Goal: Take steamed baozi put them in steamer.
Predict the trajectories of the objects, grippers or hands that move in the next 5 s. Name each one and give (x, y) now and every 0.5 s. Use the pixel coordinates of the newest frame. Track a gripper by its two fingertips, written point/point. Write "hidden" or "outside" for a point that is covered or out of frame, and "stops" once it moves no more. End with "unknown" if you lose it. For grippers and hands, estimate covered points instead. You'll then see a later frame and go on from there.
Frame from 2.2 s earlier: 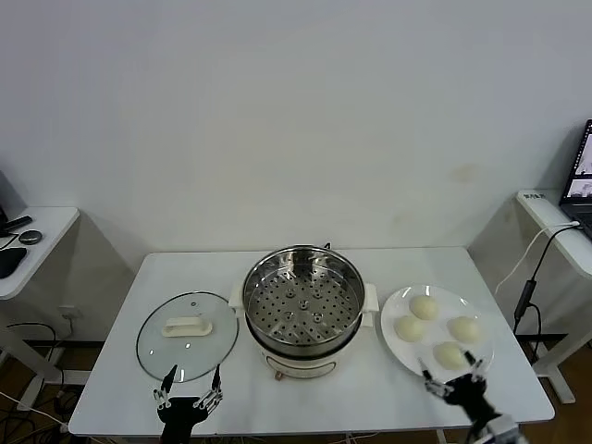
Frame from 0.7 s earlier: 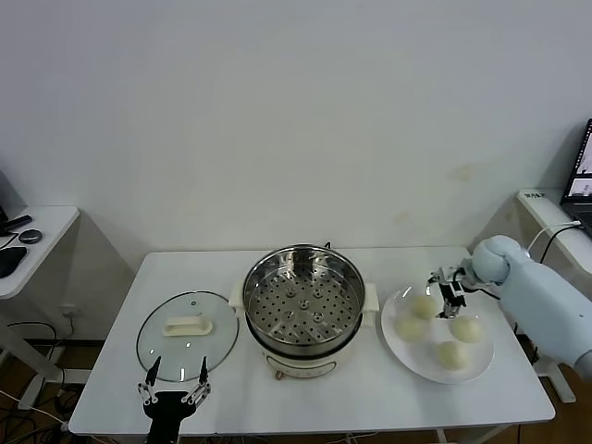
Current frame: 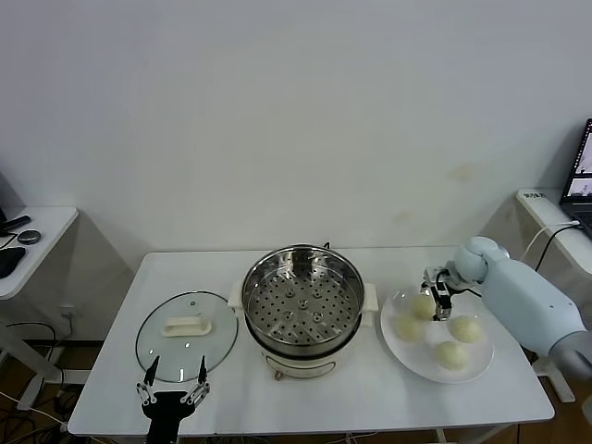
white steamed baozi: (424, 307) (421, 305) (420, 277) (363, 243) (321, 245) (301, 272) stops
robot's left gripper: (158, 357)/(202, 357) (158, 355)/(203, 356) (160, 352)/(204, 353) (157, 345)/(201, 346) (150, 344)/(195, 343) (149, 344)/(194, 343) (148, 344)/(193, 342) (150, 336)/(195, 335) (152, 334)/(197, 334) (144, 337)/(190, 336) (139, 341)/(185, 340)
robot's right gripper: (421, 292)/(430, 320) (420, 297)/(426, 314) (420, 274)/(425, 290) (358, 218)/(367, 236) (295, 247)/(312, 259) (291, 270)/(311, 276) (284, 272)/(314, 278) (314, 241)/(342, 262) (407, 260)/(422, 293) (421, 288)/(433, 320) (407, 309)/(418, 339)

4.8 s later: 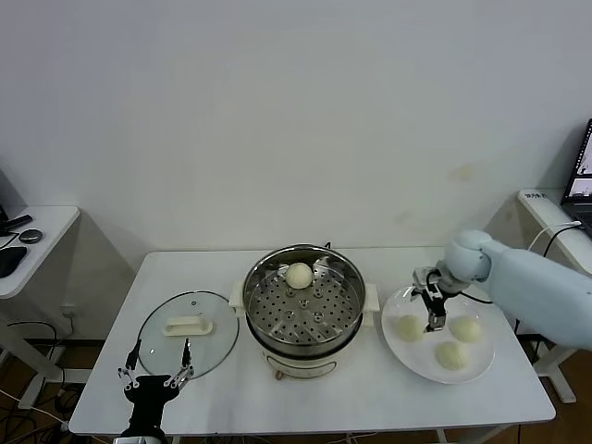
white steamed baozi: (409, 328) (409, 324) (409, 320) (398, 280) (342, 256) (295, 272) (271, 298) stops
robot's left gripper: (139, 340)/(186, 339) (138, 341)/(184, 339) (137, 340)/(184, 338) (142, 334)/(189, 333) (142, 330)/(188, 329) (135, 329)/(182, 328) (131, 329)/(179, 327) (132, 326)/(179, 325) (139, 325)/(186, 325) (142, 329)/(188, 329) (135, 332)/(182, 332)
robot's right gripper: (411, 302)/(423, 332) (402, 314)/(413, 344) (403, 316)/(410, 336) (404, 275)/(410, 296) (335, 239)/(340, 263) (284, 269)/(288, 292) (269, 289)/(271, 312) (275, 278)/(279, 311) (360, 268)/(374, 302) (439, 301)/(458, 335) (452, 330)/(469, 365)

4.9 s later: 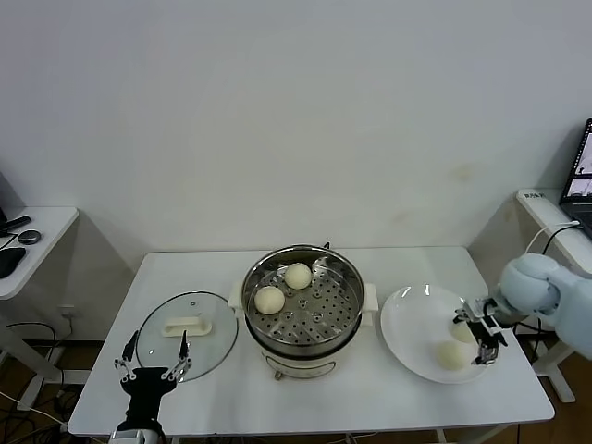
white steamed baozi: (450, 355) (450, 355) (449, 352) (442, 318) (361, 265) (317, 295) (300, 314) (302, 322) stops
robot's left gripper: (136, 332)/(183, 332) (132, 333)/(180, 332) (130, 333)/(178, 332) (133, 330)/(180, 330) (133, 329)/(180, 328) (127, 329)/(175, 327) (124, 329)/(172, 327) (125, 329)/(173, 327) (129, 324)/(177, 323) (141, 323)/(187, 323) (141, 327)/(187, 327)
robot's right gripper: (452, 328)/(469, 363) (449, 337)/(464, 370) (444, 343)/(452, 365) (437, 311)/(444, 330) (356, 257)/(368, 277) (295, 292)/(315, 305) (289, 313)/(311, 317) (287, 324)/(316, 326) (308, 294)/(345, 303) (397, 270)/(421, 301) (455, 294)/(471, 326)

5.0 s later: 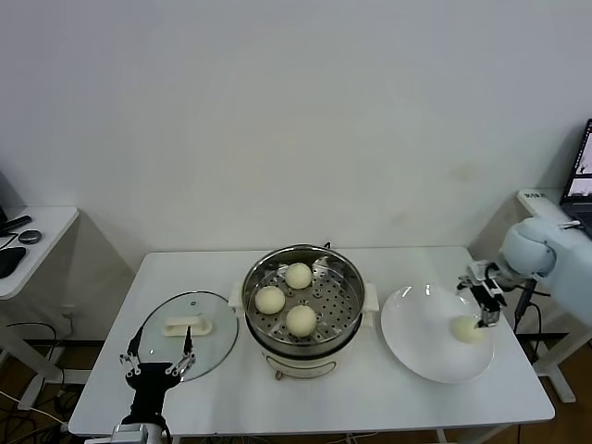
white steamed baozi: (465, 329) (465, 329) (465, 328) (463, 319) (412, 275) (350, 261) (333, 282) (329, 291) stops
robot's left gripper: (141, 327)/(187, 327) (138, 329)/(185, 329) (137, 329)/(183, 329) (137, 328)/(184, 328) (142, 324)/(188, 324) (138, 324)/(184, 325) (132, 324)/(179, 324) (131, 323)/(178, 323) (130, 321)/(178, 321) (131, 320)/(179, 320) (142, 323)/(189, 324)
robot's right gripper: (455, 294)/(471, 326) (472, 308)/(484, 339) (462, 313)/(470, 340) (461, 315)/(466, 332) (427, 264)/(431, 283) (347, 252)/(351, 273) (329, 276)/(333, 296) (330, 282)/(335, 303) (330, 264)/(336, 297) (329, 238)/(324, 276) (361, 201)/(333, 234)

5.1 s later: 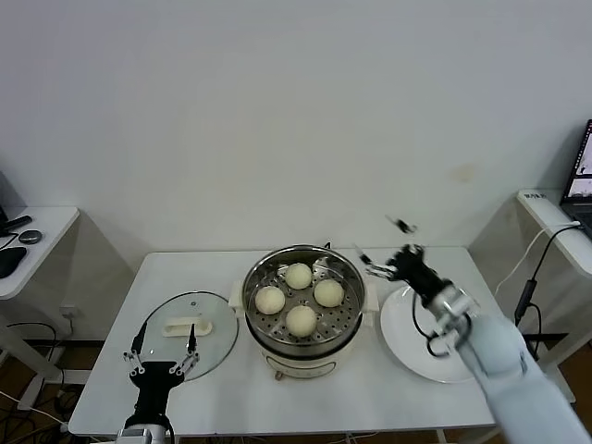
glass lid with cream handle: (188, 336) (188, 336) (188, 336) (188, 336) (186, 335) (172, 331) (151, 316) (188, 296) (249, 291) (286, 292) (297, 293)
robot's left gripper: (144, 324)/(191, 324) (137, 322)/(178, 334) (168, 320)/(181, 340) (180, 304)/(184, 325) (184, 298)/(185, 311) (175, 301)/(176, 303) (139, 282)/(141, 284) (171, 257)/(173, 260) (241, 249)/(241, 252) (281, 252)/(281, 255) (295, 254)/(295, 258)
robot's right gripper: (383, 208)/(351, 237) (499, 297)/(454, 305) (534, 342)/(484, 342) (541, 354)/(491, 352) (534, 359)/(486, 358) (521, 358)/(474, 358) (501, 354)/(456, 358) (479, 353)/(436, 358) (455, 353)/(415, 360) (450, 355)/(411, 362) (446, 355)/(407, 362)

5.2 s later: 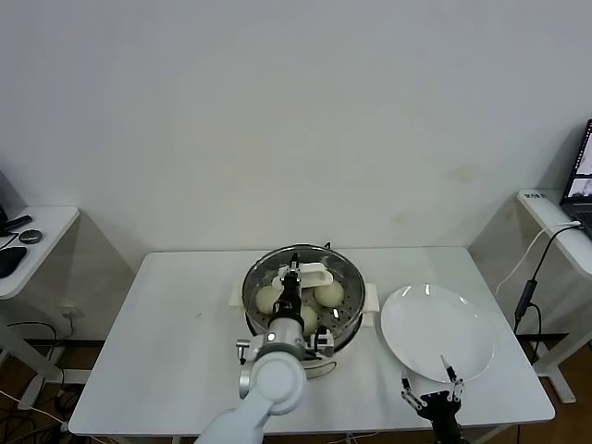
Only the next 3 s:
robot's left gripper: (297, 255)/(297, 258) (297, 257)/(297, 260) (294, 258)/(295, 267) (274, 260)/(287, 287) (208, 306)/(249, 325) (167, 350)/(211, 352) (153, 368)/(195, 367)
robot's right gripper: (445, 355)/(407, 363) (444, 356)/(405, 364) (441, 356)/(403, 364) (440, 359)/(402, 368) (437, 358)/(400, 367) (431, 362)/(394, 370) (429, 366)/(391, 374)

